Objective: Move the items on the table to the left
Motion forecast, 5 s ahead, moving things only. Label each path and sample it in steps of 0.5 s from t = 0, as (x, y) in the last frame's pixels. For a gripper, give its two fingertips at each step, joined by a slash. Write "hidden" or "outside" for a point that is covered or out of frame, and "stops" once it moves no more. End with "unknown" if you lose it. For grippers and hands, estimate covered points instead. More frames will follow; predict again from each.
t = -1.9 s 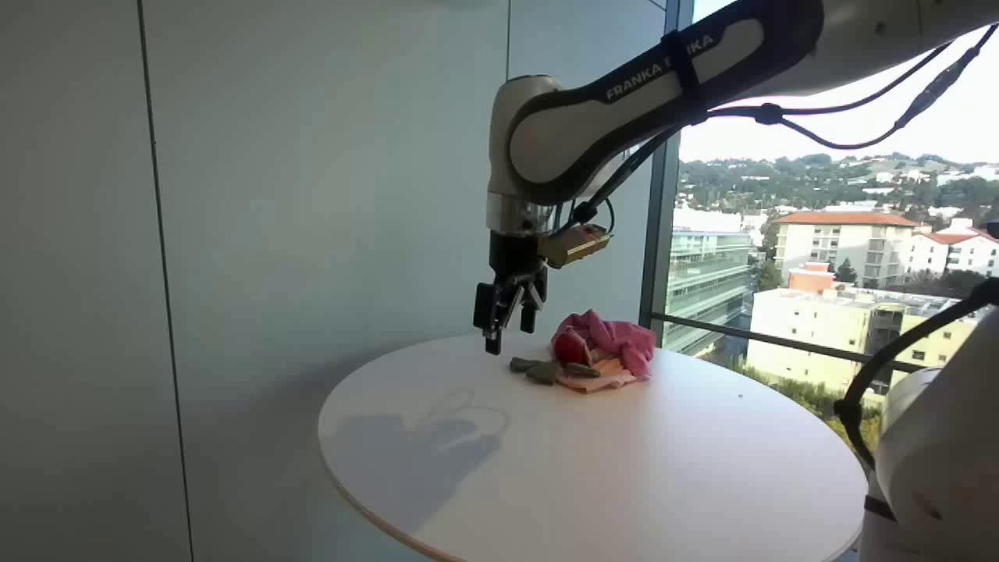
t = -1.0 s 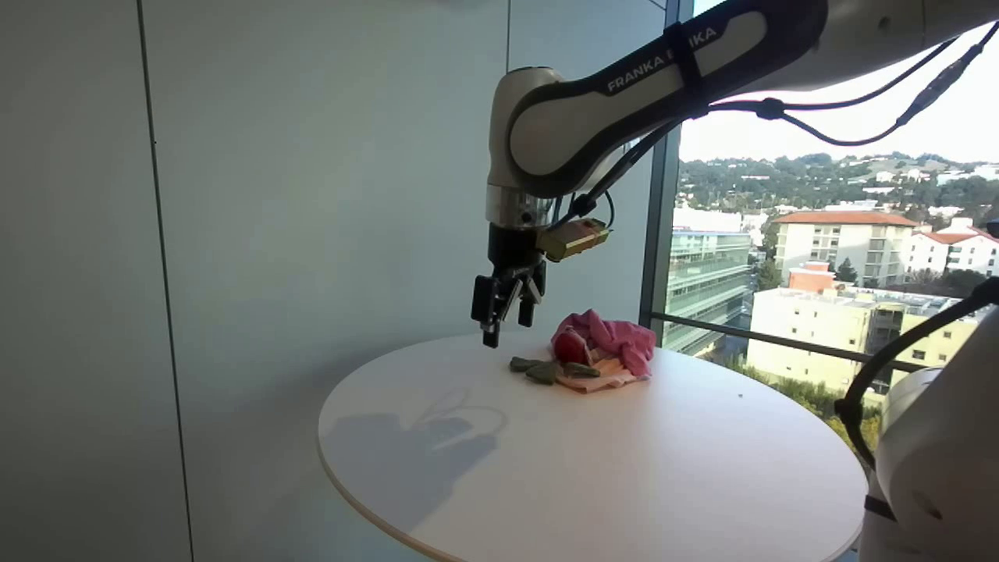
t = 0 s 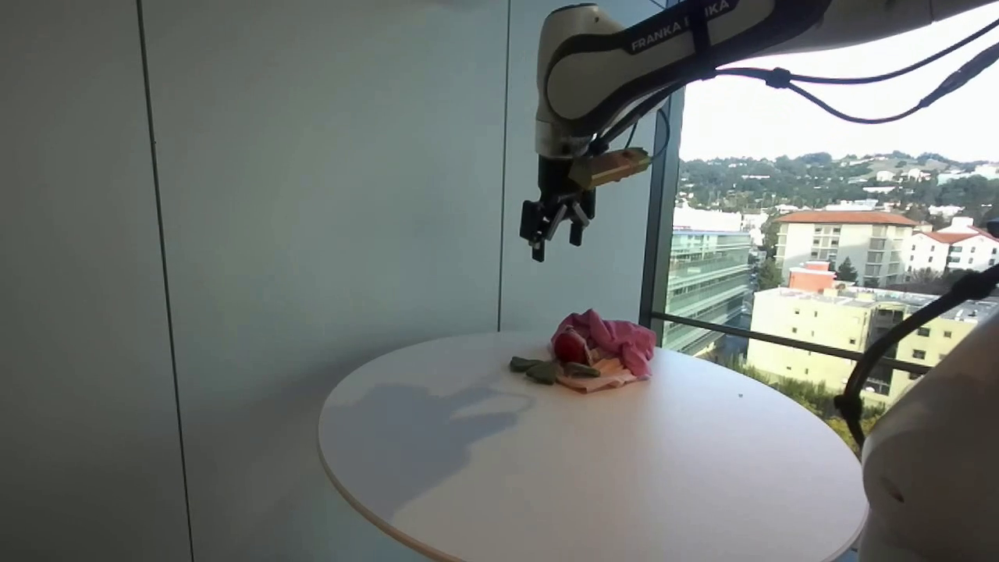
pink cloth: (609, 340) (609, 340) (609, 340) (609, 340) (609, 340) (609, 340) (612, 343) (620, 325) (628, 300) (643, 345) (643, 345)
gripper: (574, 244)/(540, 259) (650, 206)/(620, 215) (631, 242)/(611, 244) (615, 276)/(594, 280) (636, 296)/(613, 299) (607, 316)/(582, 317) (620, 340)/(595, 340) (624, 329)/(614, 328) (646, 280)/(644, 279) (648, 200)/(646, 200) (599, 172)/(595, 169)

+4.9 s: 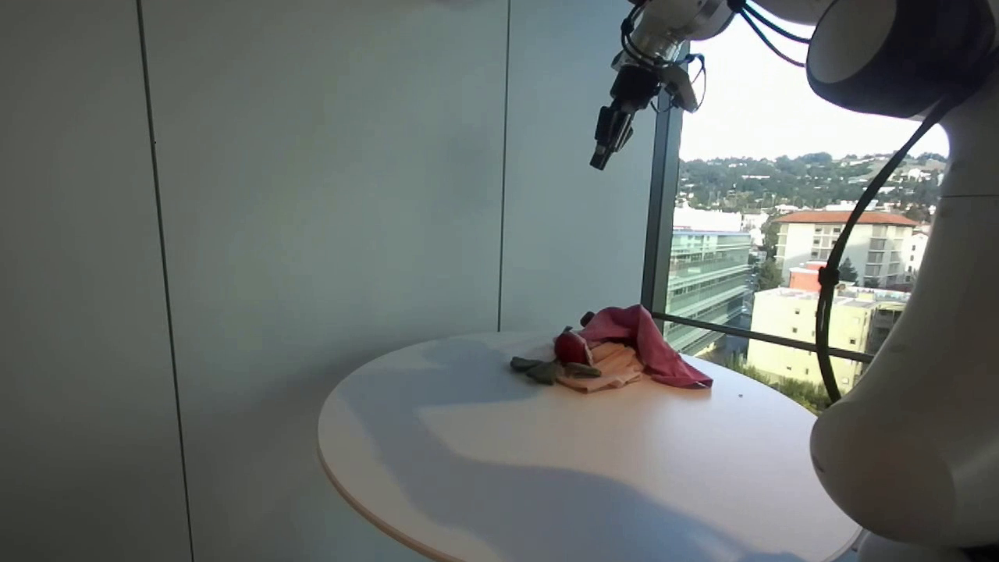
pink cloth: (643, 345) (643, 345) (643, 345) (643, 345) (644, 346) (647, 348) (648, 326) (642, 266) (584, 284) (545, 309) (541, 329)
gripper: (600, 170)/(598, 169) (622, 208)/(612, 204) (640, 270)/(620, 274) (655, 297)/(630, 303) (641, 327)/(618, 328) (633, 335)/(625, 335) (638, 297)/(636, 297) (637, 230)/(636, 230) (567, 224)/(566, 225) (541, 272)/(540, 272) (535, 284)/(535, 284)

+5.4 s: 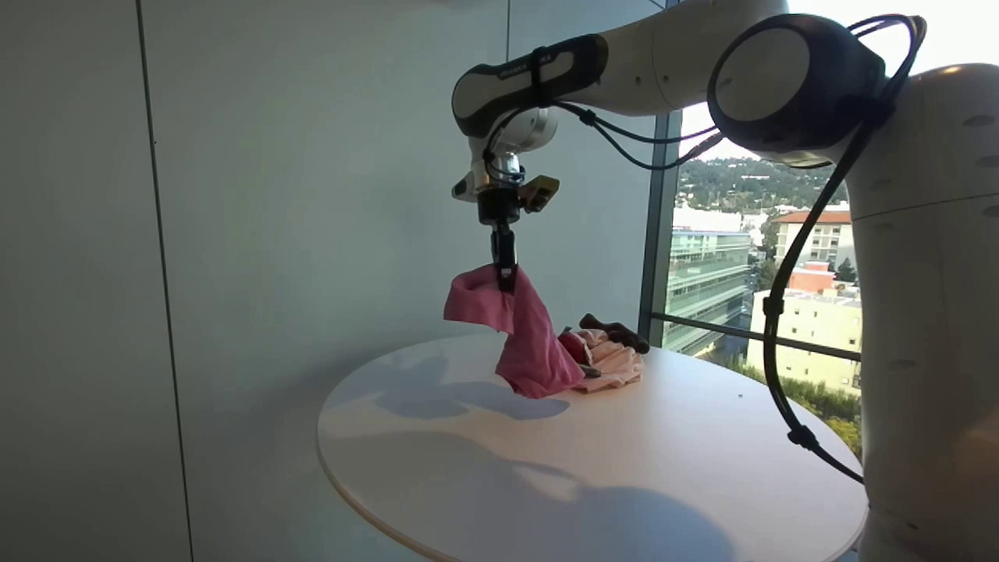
pink cloth: (517, 331) (505, 363) (500, 376) (495, 387) (492, 395) stops
peach cloth: (602, 364) (602, 364) (602, 364) (602, 364) (603, 364) (604, 365) (608, 365) (609, 349) (601, 317) (582, 281) (537, 288)
red plush radish with green leaves: (560, 357) (560, 357) (560, 357) (560, 357) (560, 357) (560, 357) (563, 358) (565, 358) (572, 357) (586, 358) (577, 364)
brown plush animal: (617, 336) (617, 336) (617, 336) (617, 336) (617, 336) (619, 337) (626, 340) (642, 336) (663, 335) (685, 348) (685, 348)
gripper: (508, 291)/(508, 291) (493, 318)/(494, 318) (513, 281)/(515, 280) (595, 245)/(589, 248) (577, 281)/(558, 284) (583, 339)/(557, 343) (601, 350)/(581, 353) (606, 331)/(603, 331) (616, 254)/(613, 254) (579, 208)/(577, 208) (529, 231)/(527, 231)

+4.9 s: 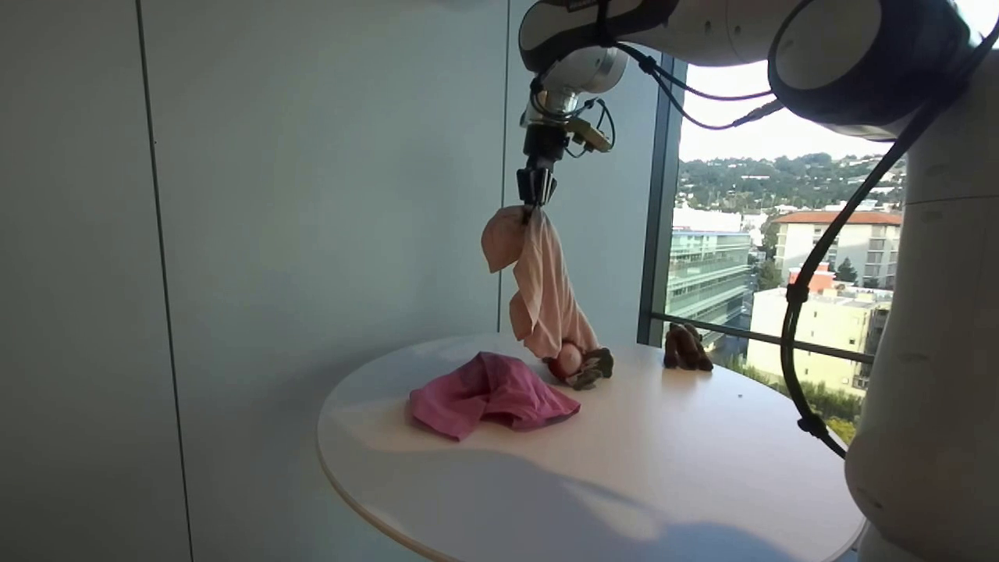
peach cloth: (539, 286) (524, 300) (508, 328) (503, 392) stops
red plush radish with green leaves: (578, 364) (572, 365) (557, 369) stops
brown plush animal: (685, 348) (685, 348) (685, 348) (685, 348) (685, 348) (685, 348) (685, 348) (685, 348) (685, 348) (679, 335) (659, 296)
gripper: (533, 226)/(531, 226) (513, 247)/(513, 247) (507, 255)/(509, 254) (533, 263)/(537, 259) (580, 252)/(576, 254) (643, 271)/(629, 277) (653, 291)/(627, 301) (697, 322)/(663, 331) (703, 335)/(666, 340) (696, 362)/(674, 362) (684, 341)/(678, 341)

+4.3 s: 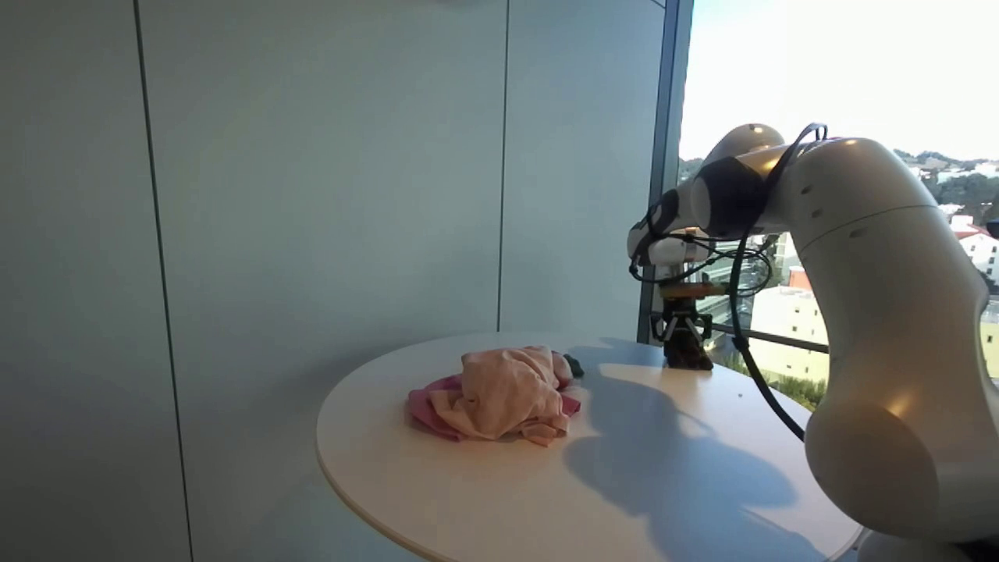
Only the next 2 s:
brown plush animal: (685, 348) (665, 309) (645, 270) (611, 239) (520, 237)
gripper: (699, 355)/(669, 356) (688, 357)/(679, 356) (672, 297)/(666, 297) (620, 247)/(614, 248) (527, 249)/(522, 249)

